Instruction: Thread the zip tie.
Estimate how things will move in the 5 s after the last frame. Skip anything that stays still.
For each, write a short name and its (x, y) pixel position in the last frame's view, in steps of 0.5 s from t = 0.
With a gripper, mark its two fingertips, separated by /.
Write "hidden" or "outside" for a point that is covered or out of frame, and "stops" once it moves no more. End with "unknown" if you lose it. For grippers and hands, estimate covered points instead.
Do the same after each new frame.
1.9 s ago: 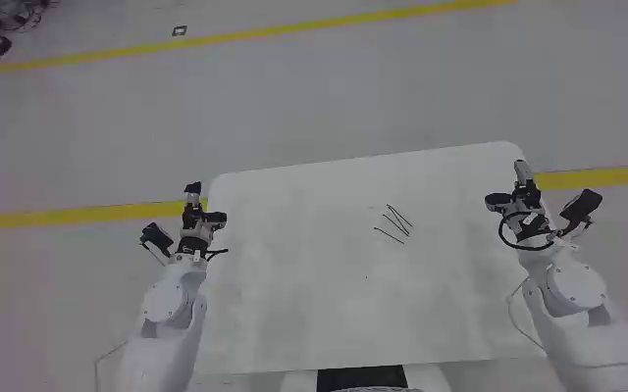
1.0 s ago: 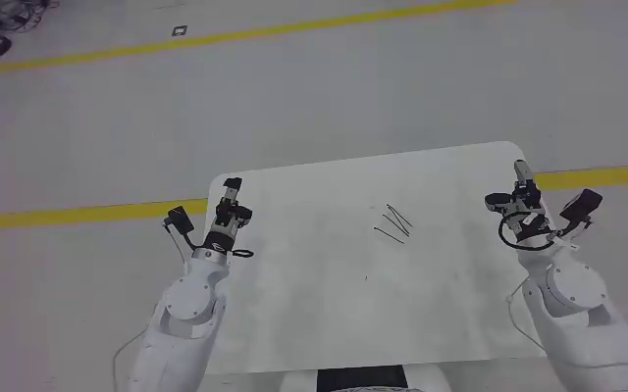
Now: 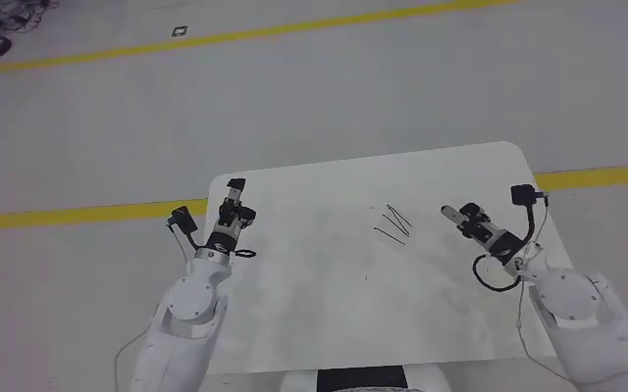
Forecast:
robot's left gripper: (243, 208)/(236, 178) (277, 210)/(278, 180) (280, 211)/(281, 181) (288, 216)/(291, 185) stops
robot's right gripper: (440, 209)/(459, 212) (401, 242)/(436, 220) (397, 242)/(432, 218) (374, 250)/(402, 209) (365, 255)/(392, 215) (368, 253)/(393, 215) (368, 253)/(393, 215) (368, 253)/(393, 215) (370, 250)/(396, 212) (378, 246)/(398, 217) (389, 230)/(394, 224)

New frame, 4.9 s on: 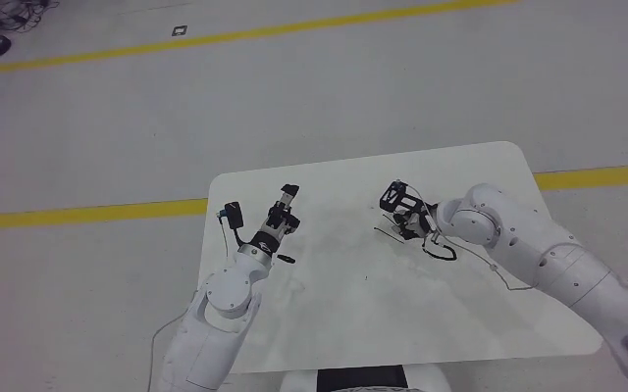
black zip tie: (395, 225) (395, 225) (395, 225) (395, 225) (393, 223) (392, 221) (391, 220) (390, 218) (386, 208) (383, 194) (381, 194)
robot's left gripper: (288, 216)/(291, 185) (288, 216)/(291, 185) (288, 216)/(291, 185) (288, 216)/(291, 185) (288, 216)/(291, 185) (288, 216)/(291, 185) (288, 216)/(291, 185) (288, 216)/(291, 185) (299, 219)/(304, 189) (325, 211)/(333, 182) (325, 211)/(333, 182)
robot's right gripper: (388, 231)/(394, 223) (389, 230)/(394, 223) (386, 225)/(390, 220) (386, 222)/(386, 222) (387, 220)/(387, 220) (383, 218)/(383, 218) (379, 216)/(379, 216) (382, 217)/(382, 216) (380, 194)/(380, 194) (376, 188)/(377, 188) (376, 188)/(377, 188)

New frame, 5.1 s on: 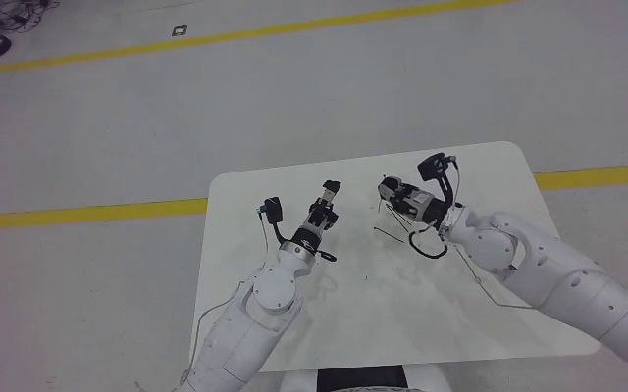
black zip tie: (381, 193) (380, 190) (384, 184) (389, 178) (389, 177) (386, 177) (385, 174) (381, 177) (377, 180) (374, 183) (372, 187)
robot's left gripper: (325, 211)/(333, 182) (325, 211)/(333, 182) (325, 200)/(350, 187) (326, 194)/(373, 212) (326, 194)/(373, 212) (336, 191)/(390, 218) (339, 190)/(395, 221) (338, 192)/(393, 221) (337, 187)/(393, 219) (355, 190)/(380, 203) (357, 191)/(377, 202)
robot's right gripper: (376, 186)/(376, 186) (374, 182)/(375, 181) (378, 178)/(379, 177) (386, 169)/(386, 169) (386, 169)/(386, 169) (382, 170)/(382, 170) (382, 166)/(382, 166) (377, 168)/(377, 168) (373, 171)/(374, 171) (373, 174)/(373, 174) (368, 180)/(368, 180)

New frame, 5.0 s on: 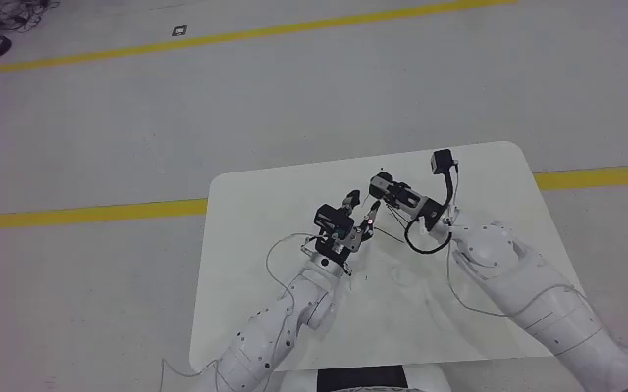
black zip tie: (372, 187) (371, 189) (370, 195) (369, 209) (368, 217) (366, 225) (365, 232) (364, 238) stops
robot's left gripper: (356, 191)/(377, 202) (366, 197)/(366, 197) (363, 200)/(364, 201) (363, 220)/(363, 221) (363, 222)/(363, 222) (356, 230)/(356, 230) (355, 239)/(355, 239) (353, 245)/(353, 245) stops
robot's right gripper: (369, 179)/(369, 179) (366, 182)/(366, 182) (380, 178)/(386, 186) (390, 184)/(403, 188) (390, 184)/(403, 189) (399, 196)/(402, 202) (412, 207)/(399, 218) (409, 212)/(383, 232) (400, 216)/(380, 237) (387, 224)/(371, 240) (376, 231)/(371, 236)

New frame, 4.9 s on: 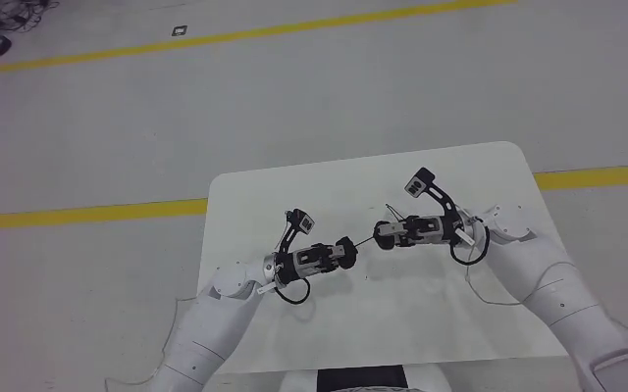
black zip tie: (363, 241) (363, 241) (363, 241) (364, 241) (366, 241) (360, 242) (357, 246) (356, 246) (355, 247) stops
robot's right gripper: (376, 230)/(371, 236) (377, 232)/(374, 237) (377, 234)/(377, 235) (378, 235)/(378, 236) (371, 239)/(371, 239) (366, 240)/(366, 240) (364, 243)/(364, 244) (362, 244)/(362, 244) (362, 245)/(362, 245) (362, 245)/(362, 245) (377, 229)/(372, 238)

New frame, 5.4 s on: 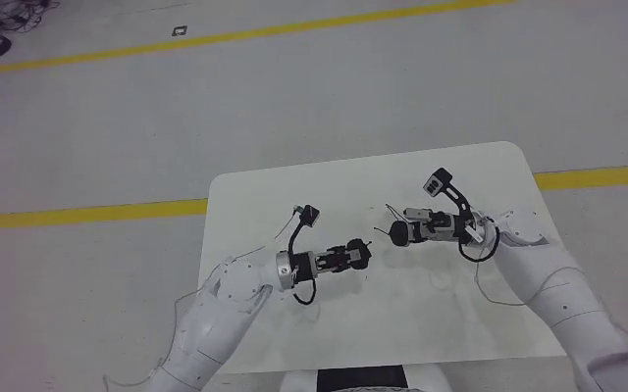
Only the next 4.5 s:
black zip tie: (354, 254) (348, 249) (342, 246) stops
robot's left gripper: (367, 251)/(367, 251) (367, 247)/(367, 247) (353, 240)/(353, 240) stops
robot's right gripper: (405, 211)/(387, 236) (405, 211)/(387, 236) (405, 211)/(387, 235) (383, 232)/(414, 230) (382, 242)/(417, 225) (380, 246)/(407, 211) (378, 247)/(405, 213) (371, 246)/(397, 212) (379, 235)/(386, 225) (382, 235)/(387, 228)

